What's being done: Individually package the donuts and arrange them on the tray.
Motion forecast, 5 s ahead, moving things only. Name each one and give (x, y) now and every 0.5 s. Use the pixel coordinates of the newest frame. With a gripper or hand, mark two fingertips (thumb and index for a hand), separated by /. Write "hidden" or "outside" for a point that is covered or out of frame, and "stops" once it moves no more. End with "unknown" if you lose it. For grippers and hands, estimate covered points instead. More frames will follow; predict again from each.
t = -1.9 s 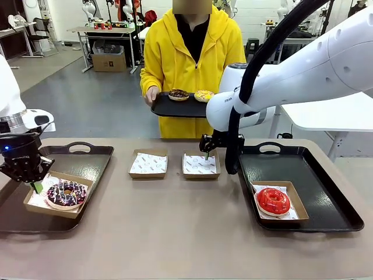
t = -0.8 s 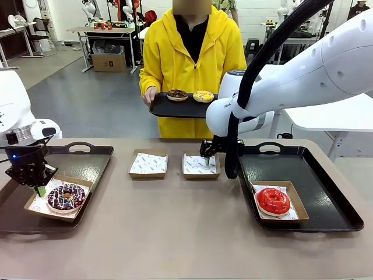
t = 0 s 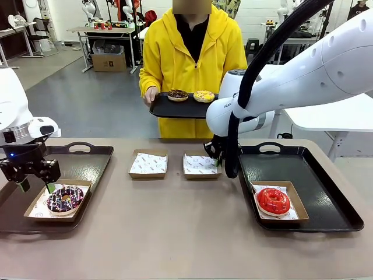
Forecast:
cardboard box with paper liner: (202, 164) (203, 164) (206, 130) (208, 127) (211, 124) (213, 122) (213, 123) (213, 124) (236, 126) (276, 129) (298, 135)
yellow sprinkled donut: (203, 96) (204, 96) (203, 94) (203, 91) (203, 87) (204, 91) (215, 120) (211, 123) (233, 126) (271, 130) (292, 136)
chocolate sprinkled donut: (178, 95) (178, 95) (177, 94) (178, 95) (178, 96) (178, 97) hidden (180, 103) (175, 102) (168, 101) (166, 100)
small black serving tray: (192, 106) (192, 106) (191, 104) (192, 105) (192, 106) (194, 108) (196, 111) (196, 112) (190, 112) (183, 111) (180, 110)
hand on the left: (153, 100)/(151, 106) (153, 100)/(151, 106) (149, 97)/(148, 105) (167, 94)/(171, 97) (186, 91)/(193, 90) (202, 94)/(213, 90) (205, 124)/(218, 123) (164, 107)/(163, 114) (145, 102)/(140, 110) (141, 104)/(138, 109) (141, 105)/(139, 109)
robot's left gripper: (53, 190)/(25, 189) (54, 189)/(25, 189) (29, 156)/(15, 169) outside outside outside outside outside outside outside (67, 110)/(47, 122)
robot's right gripper: (220, 166)/(216, 165) (218, 162)/(218, 162) (223, 130)/(223, 130) (232, 117)/(232, 117) (231, 121)/(231, 121) (231, 120)/(231, 120) (231, 120)/(231, 120) (231, 120)/(231, 120) (231, 120)/(231, 120) (283, 113)/(283, 113) (316, 134)/(316, 135)

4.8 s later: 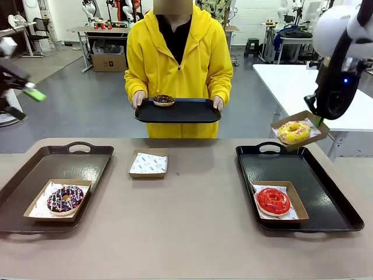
cardboard box with paper liner: (300, 131) (295, 141) (293, 147) (293, 146) (290, 150) (284, 156) (281, 159) (279, 160) stops
yellow sprinkled donut: (294, 132) (290, 142) (288, 149) (288, 148) (285, 151) (279, 157) (275, 160) stops
chocolate sprinkled donut: (164, 100) (170, 100) (175, 100) (178, 99) stops
small black serving tray: (178, 110) (184, 110) (189, 110) (193, 109) stops
hand on the left: (139, 105)/(136, 109) (145, 105)/(143, 109) (150, 104)/(148, 108) (154, 103)/(152, 107) stops
hand on the right: (215, 107)/(219, 111) (221, 107)/(225, 111) (227, 107)/(230, 111) (231, 106)/(234, 110) stops
robot's left gripper: (36, 100)/(22, 119) (98, 127)/(75, 131) (128, 149)/(106, 145) (137, 151)/(115, 146) (137, 153)/(114, 148) (143, 154)/(121, 155) (143, 157)/(121, 158) (144, 159)/(122, 158) (142, 159)/(126, 158) (137, 160)/(132, 160) (134, 160)/(134, 160)
robot's right gripper: (317, 124)/(316, 124) (308, 146)/(308, 146) (311, 142)/(310, 142) (311, 142)/(310, 142) (310, 143)/(310, 143) (300, 158)/(300, 158) (298, 158)/(298, 158) (297, 160)/(295, 160) (300, 159)/(290, 158) (307, 158)/(285, 155) (310, 157)/(286, 153)

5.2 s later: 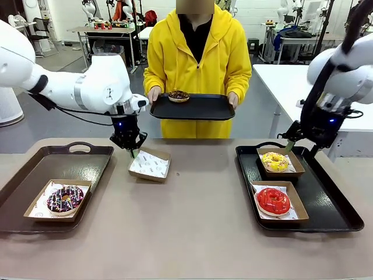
cardboard box with paper liner: (150, 164) (148, 125) (150, 100) (152, 97) (152, 97) (151, 98) (151, 99) (146, 102) (122, 114) (98, 127) (79, 137)
chocolate sprinkled donut: (179, 96) (178, 95) (178, 96) (176, 89) (167, 69) (155, 95) (154, 102) (149, 106) (125, 118) (101, 131) (82, 142)
hand on the left: (154, 100)/(152, 105) (152, 94)/(149, 104) (176, 96)/(188, 96) (173, 91)/(188, 94) (162, 69)/(179, 73) (154, 91)/(169, 96) (161, 81)/(171, 83) (144, 66)/(142, 73) (146, 80)/(143, 86) (147, 93)/(144, 100) (154, 103)/(151, 110)
hand on the right: (231, 103)/(234, 108) (231, 103)/(234, 108) (229, 103)/(232, 108) (228, 104)/(232, 108) (228, 103)/(231, 108) (229, 104)/(232, 108) (226, 104)/(230, 108) (225, 104)/(228, 109) (223, 103)/(227, 108) (221, 103)/(225, 107) (223, 100)/(228, 103)
robot's left gripper: (134, 157)/(134, 157) (131, 116)/(131, 116) (132, 91)/(132, 91) (134, 89)/(134, 89) (134, 88)/(134, 88) (134, 88)/(134, 88) (134, 88)/(134, 88) (134, 88)/(134, 88) (108, 87)/(108, 87) (72, 105)/(72, 106) (62, 129)/(61, 129)
robot's right gripper: (312, 157)/(289, 152) (366, 155)/(356, 139) outside outside stops

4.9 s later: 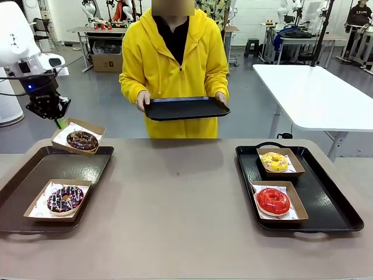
cardboard box with paper liner: (79, 136) (79, 140) (79, 141) (78, 145) (76, 155) (76, 159) (76, 162) stops
chocolate sprinkled donut: (82, 141) (82, 144) (82, 146) (81, 150) (79, 160) (79, 164) stops
small black serving tray: (186, 108) (210, 102) (235, 94) (257, 89) (277, 88) (294, 92) (307, 102) (309, 105) stops
hand on the left: (148, 104)/(145, 111) (177, 101)/(175, 108) (211, 97)/(211, 104) (246, 94)/(249, 100) (278, 93)/(284, 100) (295, 97)/(304, 104) (308, 105)/(322, 111) (310, 107)/(325, 114) stops
hand on the right: (220, 102)/(224, 106) (235, 93)/(241, 95) (246, 82)/(254, 83) (254, 76)/(262, 75) (258, 76)/(267, 74) (271, 81)/(280, 80) (287, 92)/(296, 88) (291, 95)/(299, 90) stops
robot's left gripper: (62, 126)/(62, 126) (63, 131)/(62, 131) (62, 131)/(62, 131) (62, 131)/(62, 131) (60, 142)/(60, 142) (63, 151)/(57, 150) (73, 147)/(49, 145) (72, 146)/(51, 145) (71, 133)/(50, 139) (5, 115)/outside outside

